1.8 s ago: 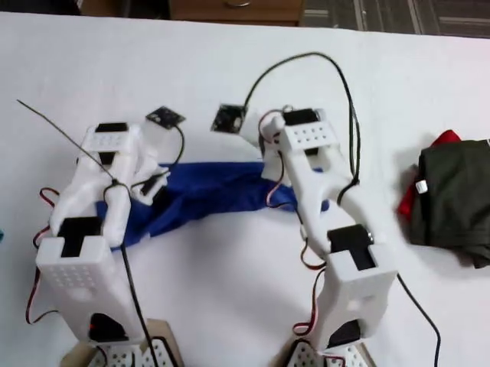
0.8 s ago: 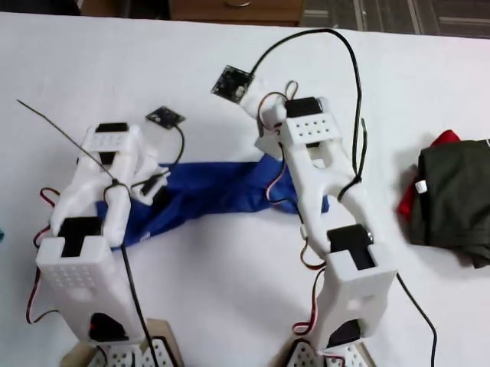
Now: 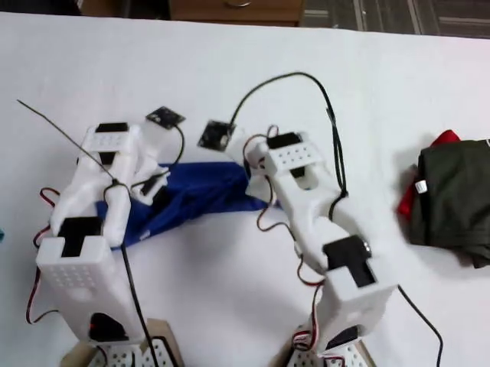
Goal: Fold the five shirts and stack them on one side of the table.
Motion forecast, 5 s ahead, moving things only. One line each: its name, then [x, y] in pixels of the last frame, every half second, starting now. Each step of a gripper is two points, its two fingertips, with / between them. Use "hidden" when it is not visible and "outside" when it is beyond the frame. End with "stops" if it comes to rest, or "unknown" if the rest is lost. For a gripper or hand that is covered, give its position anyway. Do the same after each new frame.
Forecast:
blue shirt: [208, 193] [208, 193] [208, 193] [208, 193] [210, 195] [213, 203] [217, 213] [217, 213] stops
right gripper: [264, 194]/[272, 190] [257, 171]/[265, 167] [267, 195]/[274, 190] [279, 205]/[287, 201] [292, 204]/[300, 200] [301, 221]/[309, 218] [304, 237]/[312, 234] [278, 211]/[286, 208] [268, 202]/[276, 198] [273, 205]/[281, 201] [278, 194]/[286, 191]

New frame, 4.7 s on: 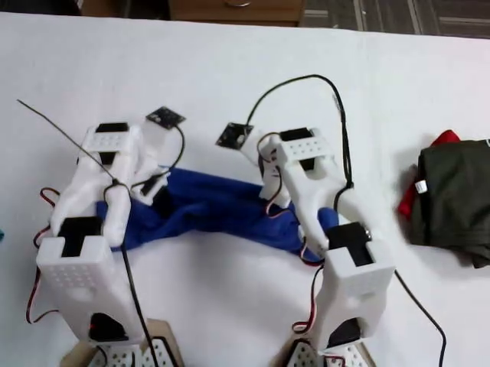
blue shirt: [217, 213] [215, 207] [213, 201] [212, 202] [211, 202] [210, 203] [211, 202] [211, 197] [209, 187] stops
right gripper: [276, 206]/[283, 203] [280, 186]/[288, 183] [285, 166]/[292, 163] [279, 172]/[286, 169] [272, 177]/[280, 174] [268, 182]/[275, 179] [270, 182]/[278, 179] [273, 172]/[281, 169] [273, 152]/[280, 148] [281, 138]/[289, 135] [289, 161]/[297, 159]

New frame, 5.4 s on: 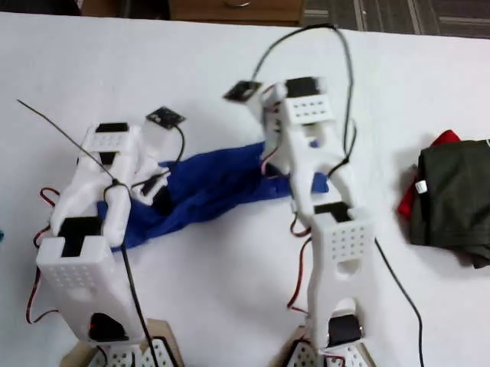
left gripper: [166, 216]/[147, 214] [166, 216]/[147, 214] [166, 216]/[147, 214] [166, 216]/[147, 214] [166, 216]/[147, 214] [166, 216]/[147, 214] [166, 216]/[147, 214] [166, 216]/[147, 214] [166, 216]/[147, 214] [166, 216]/[147, 214] [162, 205]/[141, 204]
right gripper: [276, 174]/[284, 171] [262, 192]/[269, 189] [256, 170]/[263, 165] [286, 188]/[293, 183] [265, 206]/[273, 202] [245, 197]/[253, 192] [251, 186]/[258, 180] [241, 190]/[249, 185] [240, 192]/[248, 186] [260, 196]/[268, 191] [267, 205]/[275, 200]

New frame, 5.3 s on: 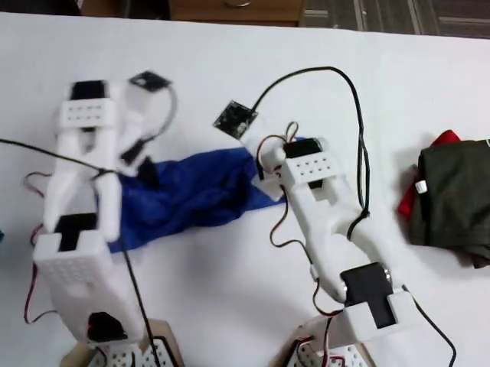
blue shirt: [209, 190] [209, 190] [209, 190] [209, 190] [209, 190] [209, 190] [210, 188] [214, 185] [219, 181] [226, 178] [244, 176]
left gripper: [155, 190]/[132, 190] [107, 216]/[83, 219] [121, 216]/[90, 216] [135, 217]/[98, 214] [131, 213]/[97, 211] [123, 215]/[96, 211] [126, 210]/[113, 208] [130, 201]/[120, 200] [133, 191]/[124, 190] [146, 182]/[138, 181] [201, 179]/[193, 177]
right gripper: [271, 196]/[279, 191] [251, 205]/[259, 200] [260, 190]/[268, 184] [269, 174]/[277, 169] [273, 177]/[282, 172] [273, 177]/[282, 172] [280, 172]/[289, 166] [292, 170]/[300, 164] [304, 168]/[312, 164] [321, 174]/[330, 169] [355, 206]/[368, 202]

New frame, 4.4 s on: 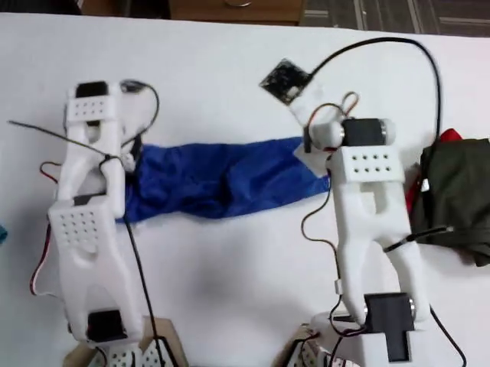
blue shirt: [223, 178] [241, 177] [258, 175] [274, 174] [280, 175] [286, 176] [288, 177] [290, 180] [299, 188] stops
left gripper: [136, 183]/[127, 182] [190, 180]/[182, 178] [245, 177]/[237, 173] [290, 176]/[282, 171] [297, 184]/[289, 180] [303, 193]/[295, 188] [290, 182]/[276, 175] [282, 174]/[264, 165] [296, 184]/[280, 175] [284, 171]/[265, 162] [299, 184]/[281, 176]
right gripper: [314, 167]/[322, 163] [348, 200]/[360, 195] [382, 232]/[398, 228] [409, 259]/[428, 254] [404, 263]/[430, 257] [399, 268]/[433, 259] [396, 266]/[430, 257] [395, 264]/[431, 254] [402, 266]/[443, 257] stops

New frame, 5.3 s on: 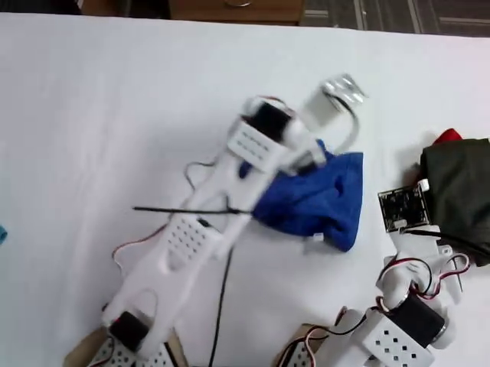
blue shirt: [299, 188] [295, 187] [292, 187] [292, 187] [292, 187] [292, 187] [292, 187] [290, 187] [288, 188] [286, 188] [284, 185]
left gripper: [299, 174]/[280, 166] [260, 170]/[241, 161] [245, 146]/[223, 140] [220, 128]/[194, 125] [211, 132]/[184, 129] [204, 134]/[176, 131] [198, 145]/[170, 144] stops
right gripper: [403, 267]/[445, 258] [395, 264]/[431, 255] [359, 242]/[385, 235] [340, 209]/[355, 204] [342, 191]/[354, 190] [341, 174]/[351, 173] [315, 144]/[325, 141] [302, 154]/[311, 151] [289, 165]/[298, 162] [276, 176]/[285, 173] [279, 170]/[287, 167]

